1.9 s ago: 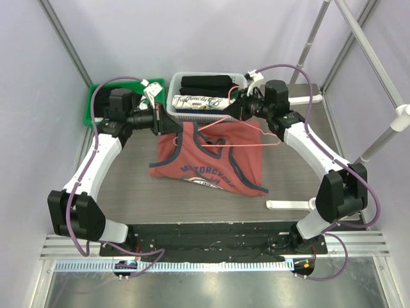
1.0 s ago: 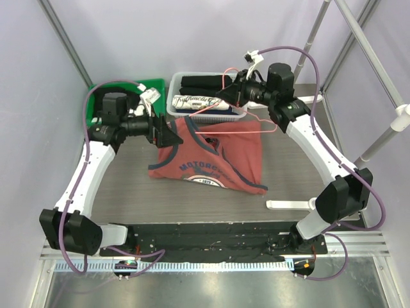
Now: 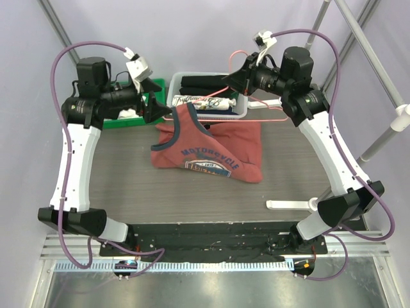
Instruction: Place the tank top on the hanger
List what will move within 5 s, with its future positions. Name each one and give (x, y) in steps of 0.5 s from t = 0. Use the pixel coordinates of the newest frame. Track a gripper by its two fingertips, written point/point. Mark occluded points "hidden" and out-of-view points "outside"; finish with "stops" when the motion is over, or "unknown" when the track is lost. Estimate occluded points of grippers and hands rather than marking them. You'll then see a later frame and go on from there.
pink wire hanger: (227, 99) (227, 100) (227, 101) (227, 102) (227, 102) (227, 102) (217, 108) (216, 110) (217, 111) stops
robot's left gripper: (162, 89)/(172, 110) (184, 102)/(188, 117) (185, 106)/(187, 113) (187, 109)/(187, 111) (188, 110)/(188, 110) (191, 109)/(191, 110) (207, 102)/(207, 102) (209, 102)/(209, 102) (209, 102)/(209, 103) (209, 105)/(210, 107) (210, 106)/(210, 107)
robot's right gripper: (223, 80)/(224, 80) (222, 82)/(223, 81) (222, 82)/(223, 82) (222, 83)/(223, 83) (222, 84)/(223, 83) (222, 84)/(223, 83) (213, 90)/(213, 90) stops

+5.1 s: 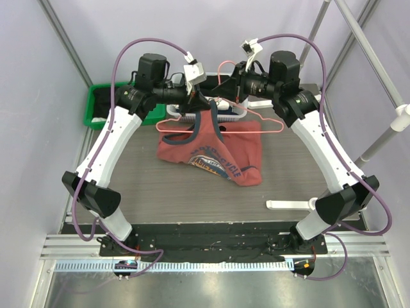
red tank top: (213, 146) (213, 146) (211, 145) (209, 145) (207, 149) (204, 152) (202, 154) (201, 154) (199, 151) (197, 148) (198, 152)
pink wire hanger: (220, 110) (217, 107) (208, 108) (199, 110) (191, 115) (184, 119) (179, 121) (179, 121) (175, 114) (172, 108) (175, 117)
robot's left gripper: (210, 106)/(210, 106) (209, 104)/(209, 104) (202, 106)/(202, 106) (190, 112)/(190, 113) (184, 128)/(184, 128) (166, 117)/(166, 118) (168, 119)/(168, 119) (167, 118)/(168, 119) (165, 110)/(165, 111) (163, 105)/(163, 106) (166, 116)/(166, 117)
robot's right gripper: (213, 91)/(214, 91) (210, 92)/(217, 86) (216, 97)/(229, 82) (236, 78)/(255, 61) (230, 74)/(250, 66) (211, 102)/(222, 100) (189, 131)/(192, 136) (196, 154)/(195, 155) (205, 122)/(205, 122) (216, 112)/(217, 112) (209, 137)/(214, 136)

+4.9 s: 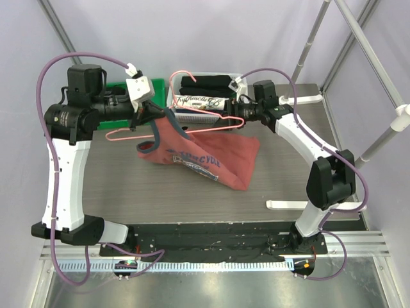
red tank top: (199, 151) (197, 154) (197, 157) (195, 152) (201, 137) (200, 141) (196, 147) (194, 148) (198, 156) (198, 166) (197, 170)
pink wire hanger: (175, 116) (176, 120) (176, 122) (172, 112) (177, 94) (177, 95) (178, 93) (170, 93) (161, 144) (164, 170) (168, 173)
robot's left gripper: (165, 113)/(165, 113) (166, 119)/(166, 120) (166, 119)/(166, 120) (164, 112)/(164, 113) (158, 93)/(158, 94) (161, 88)/(161, 88) (162, 91)/(162, 91) (158, 91)/(158, 92) (147, 129)/(147, 130) (159, 164)/(159, 164) (160, 164)/(160, 164)
robot's right gripper: (212, 129)/(219, 127) (198, 155)/(200, 156) (194, 170)/(194, 170) (200, 129)/(200, 129) (224, 101)/(224, 101) (227, 117)/(227, 117) (220, 150)/(227, 138) (233, 114)/(249, 108) (236, 106)/(250, 103) (204, 125)/(215, 123) (195, 154)/(207, 151)

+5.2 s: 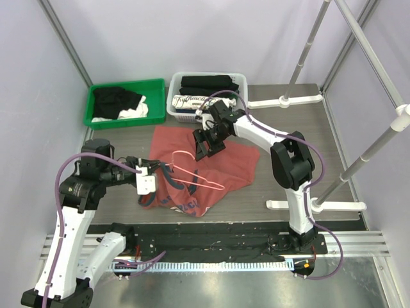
red tank top: (197, 170) (197, 170) (198, 163) (202, 149) (203, 162) (207, 164) (208, 166) (208, 166) (208, 166) (207, 163) (206, 155)
pink wire hanger: (168, 173) (168, 171) (168, 158) (167, 136) (170, 144) (169, 161) (167, 174) (167, 175) (167, 175) (167, 163) (164, 142)
robot's left gripper: (160, 163)/(160, 164) (161, 162)/(161, 163) (160, 157)/(160, 158) (156, 135)/(156, 136) (158, 138)/(158, 139) (160, 157)/(160, 158) (161, 167)/(161, 168) (161, 168)/(161, 169) (160, 168)/(161, 169) (160, 163)/(160, 164) (154, 133)/(154, 133)
robot's right gripper: (196, 161)/(208, 157) (193, 178)/(201, 174) (200, 168)/(200, 168) (230, 121)/(230, 121) (242, 184)/(249, 176) (232, 154)/(241, 149) (202, 163)/(207, 159) (193, 171)/(198, 168) (192, 179)/(195, 178) (201, 158)/(201, 158) (219, 121)/(220, 121)

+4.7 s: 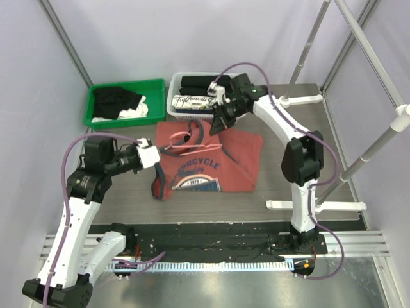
red tank top: (207, 158) (205, 153) (205, 146) (205, 144) (205, 146) (203, 142) (201, 135) stops
pink wire hanger: (167, 151) (163, 137) (160, 129) (161, 130) (163, 123) (163, 115) (161, 108) (160, 106) (160, 107) stops
robot's left gripper: (159, 151)/(159, 151) (149, 125)/(149, 125) (151, 123)/(151, 124) (153, 128)/(153, 128) (157, 117)/(157, 117) (157, 107)/(157, 107) (154, 102)/(155, 102) (152, 97)/(153, 98) (155, 101)/(155, 102) stops
robot's right gripper: (210, 135)/(210, 135) (224, 129)/(225, 128) (229, 116)/(230, 116) (229, 107)/(229, 107) (213, 130)/(213, 130) (207, 157)/(213, 141) (222, 135)/(231, 117) (228, 137)/(237, 123) (222, 99)/(233, 89) (219, 104)/(226, 96) (220, 108)/(225, 103)

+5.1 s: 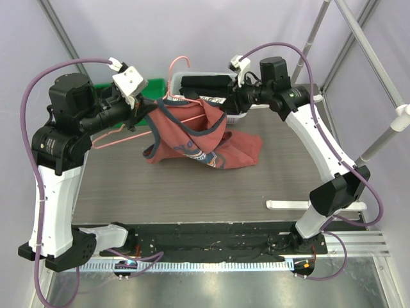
red tank top: (200, 134) (200, 129) (201, 127) (200, 133) (202, 134) (205, 135) (207, 131) (207, 137) (207, 144) (208, 151) (209, 154)
pink wire hanger: (161, 110) (162, 108) (162, 104) (167, 102) (175, 98) (192, 93) (203, 90) (205, 113) (206, 136) (206, 148) (208, 157)
robot's left gripper: (156, 103)/(157, 104) (158, 103)/(158, 103) (158, 99)/(159, 99) (162, 95)/(162, 95) (173, 95)/(173, 96) (189, 86)/(190, 86) (203, 78)/(203, 78) (210, 73)/(210, 73) (199, 105)/(199, 105) (195, 134)/(195, 134) (200, 139)/(200, 139)
robot's right gripper: (221, 108)/(224, 105) (230, 87)/(230, 86) (236, 67)/(236, 67) (231, 81)/(231, 81) (221, 79)/(222, 79) (218, 78)/(218, 77) (220, 74)/(220, 74) (219, 78)/(220, 78) (219, 106)/(219, 106) (223, 129)/(223, 129) (225, 134)/(225, 134)

